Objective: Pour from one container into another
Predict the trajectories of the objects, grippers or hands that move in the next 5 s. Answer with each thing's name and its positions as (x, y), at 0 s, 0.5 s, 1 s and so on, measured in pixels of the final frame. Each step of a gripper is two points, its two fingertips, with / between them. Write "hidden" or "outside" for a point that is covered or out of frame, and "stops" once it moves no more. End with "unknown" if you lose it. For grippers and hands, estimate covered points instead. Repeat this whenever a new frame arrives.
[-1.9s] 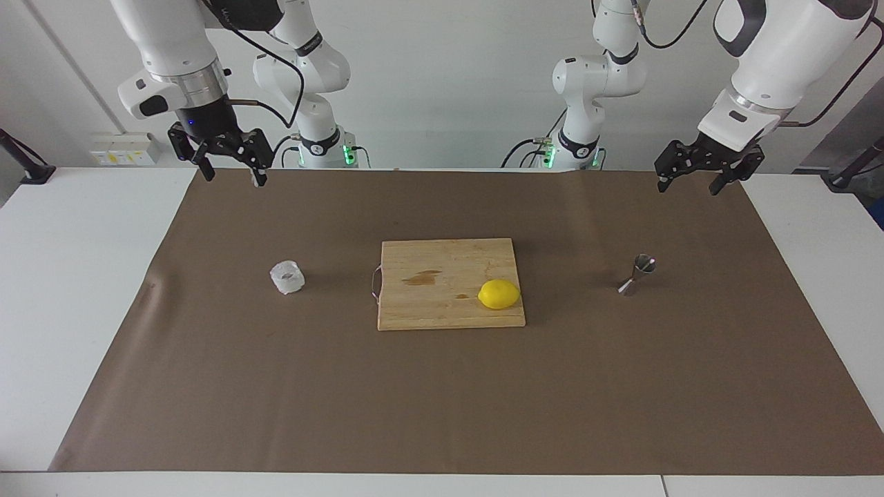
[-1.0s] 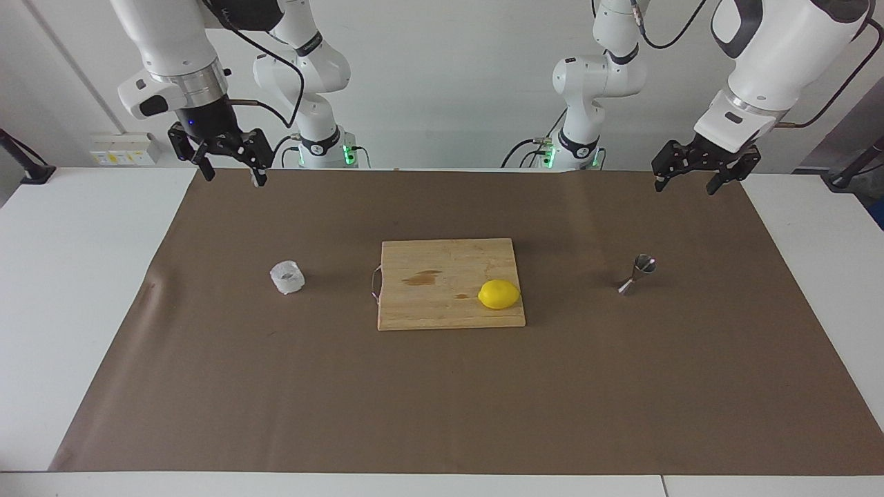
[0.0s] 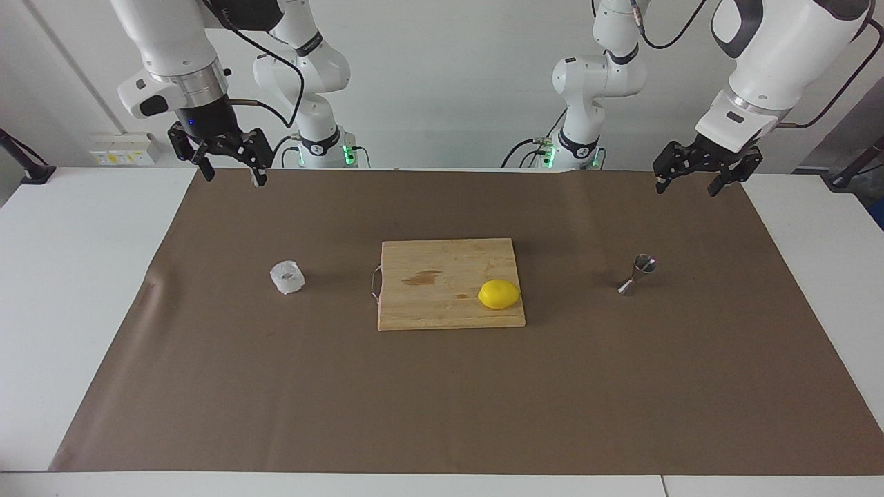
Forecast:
robot's left gripper: (664, 195)/(712, 197) (665, 225)/(701, 222) (670, 242)/(688, 228) (665, 253)/(668, 226) (667, 261)/(663, 229) (663, 271)/(654, 239) (658, 280)/(648, 247) (645, 279)/(637, 247) stops

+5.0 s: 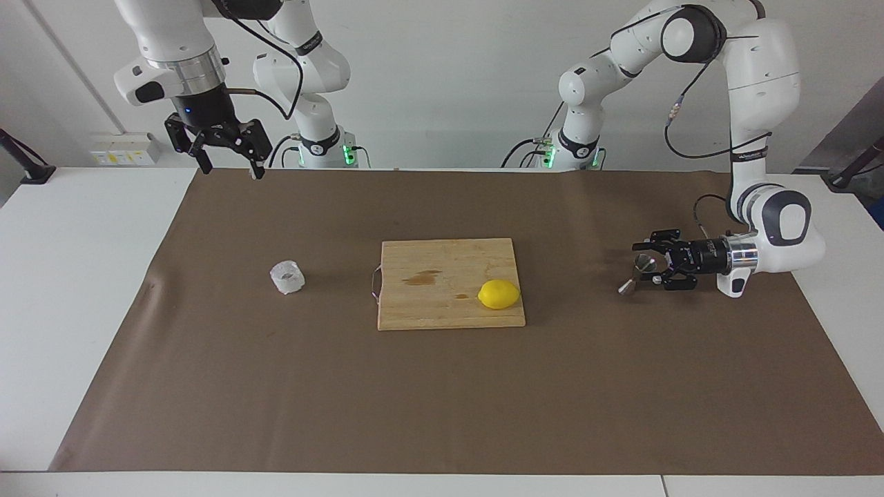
metal jigger: (637, 275) (637, 275) (635, 275) (625, 272) (585, 262) (517, 262) (461, 264) (432, 260) stops
robot's left gripper: (643, 277)/(635, 249) (643, 276)/(636, 250) (641, 272)/(636, 254) (639, 271)/(633, 254) (611, 256)/(607, 237) (532, 256)/(529, 236) (452, 265)/(447, 244) (423, 260)/(416, 240) (428, 262)/(421, 244) (430, 263)/(424, 246) (437, 269)/(426, 240)

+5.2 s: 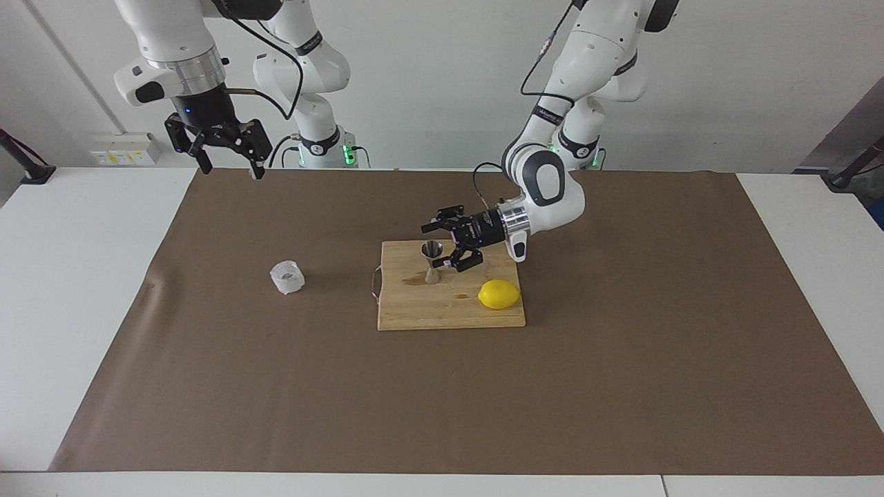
robot's left gripper: (437, 267)/(425, 235) (448, 258)/(441, 227) (487, 260)/(495, 238) (524, 264)/(554, 259) (593, 248)/(634, 245) (644, 194)/(687, 190) (652, 177)/(696, 173) (646, 178)/(691, 176) (659, 179)/(703, 175) (673, 180)/(715, 175) (676, 180)/(718, 174)
robot's right gripper: (210, 170)/(259, 175) (210, 170)/(259, 175) (210, 170)/(259, 175) (210, 170)/(259, 175) (208, 168)/(257, 171) (226, 207)/(271, 189) (262, 252)/(280, 221) (258, 288)/(265, 259) (275, 296)/(279, 268) (286, 298)/(289, 273) (290, 294)/(294, 279)

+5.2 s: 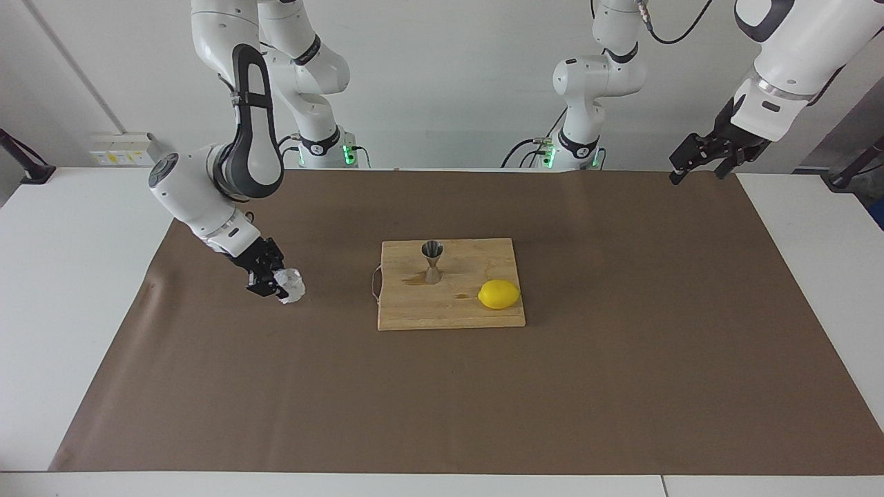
small white cup: (289, 286) (340, 271) (377, 258) (404, 245) (407, 239) (408, 242) (409, 245) (413, 248) stops
robot's right gripper: (303, 291)/(307, 276) (345, 280)/(349, 264) (381, 266)/(383, 251) (404, 250)/(403, 237) (403, 247)/(401, 235) (400, 252)/(396, 239) (409, 252)/(403, 239) (415, 256)/(408, 244) stops

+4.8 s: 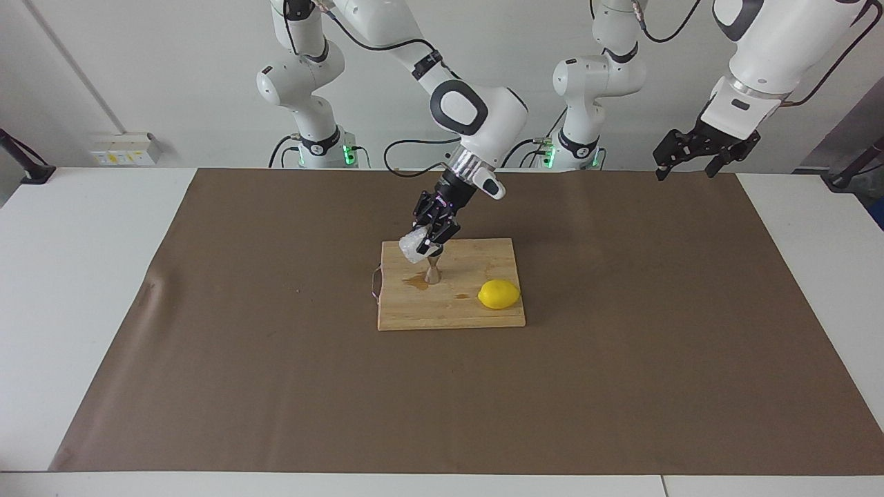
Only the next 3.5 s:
small white cup: (417, 246) (415, 244) (396, 238) (350, 262) (310, 275) (287, 277) stops
robot's right gripper: (420, 252)/(412, 240) (408, 246)/(404, 234) (398, 243)/(396, 229) (349, 278)/(349, 261) (299, 284)/(300, 268) (268, 286)/(275, 256) (223, 268)/(249, 236) (221, 230)/(270, 211)

